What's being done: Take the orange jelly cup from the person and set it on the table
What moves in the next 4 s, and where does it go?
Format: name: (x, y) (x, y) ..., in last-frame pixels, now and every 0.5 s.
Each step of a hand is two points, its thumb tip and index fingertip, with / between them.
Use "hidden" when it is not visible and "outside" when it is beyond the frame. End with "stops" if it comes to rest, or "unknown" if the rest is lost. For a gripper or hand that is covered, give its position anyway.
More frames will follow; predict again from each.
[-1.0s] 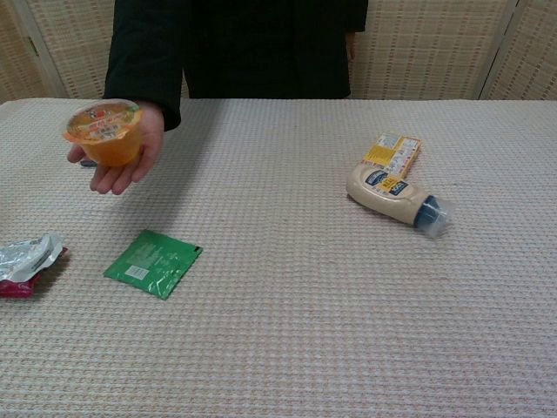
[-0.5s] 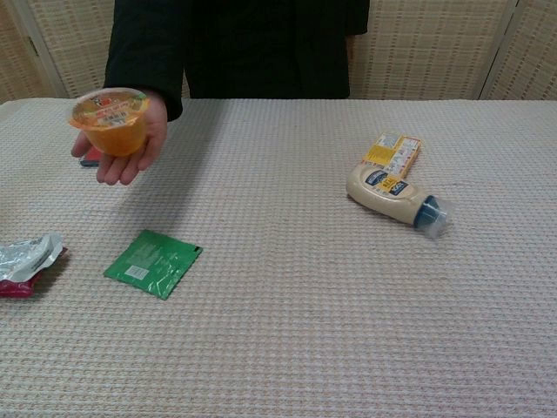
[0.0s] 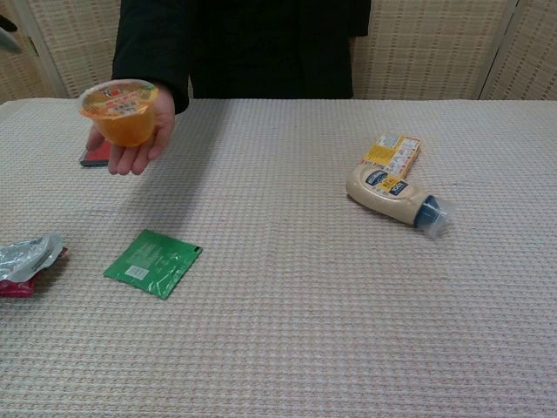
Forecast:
orange jelly cup: (121, 112) (129, 115) (130, 114) (130, 107) (141, 126) (175, 191) (204, 237) (199, 262) (192, 270)
human hand: (90, 148)/(112, 172) (93, 152)/(124, 177) (89, 151)/(126, 177) (87, 149)/(127, 177) (92, 148)/(134, 175) (103, 147)/(144, 171) stops
five-fingered robot hand: (0, 109)/(19, 50) (89, 123)/(129, 56) (130, 138)/(176, 77) (144, 135)/(174, 92) (160, 155)/(185, 120) (189, 227)/(222, 190) (207, 274)/(252, 236) (178, 288)/(263, 224) (164, 246)/(233, 162)

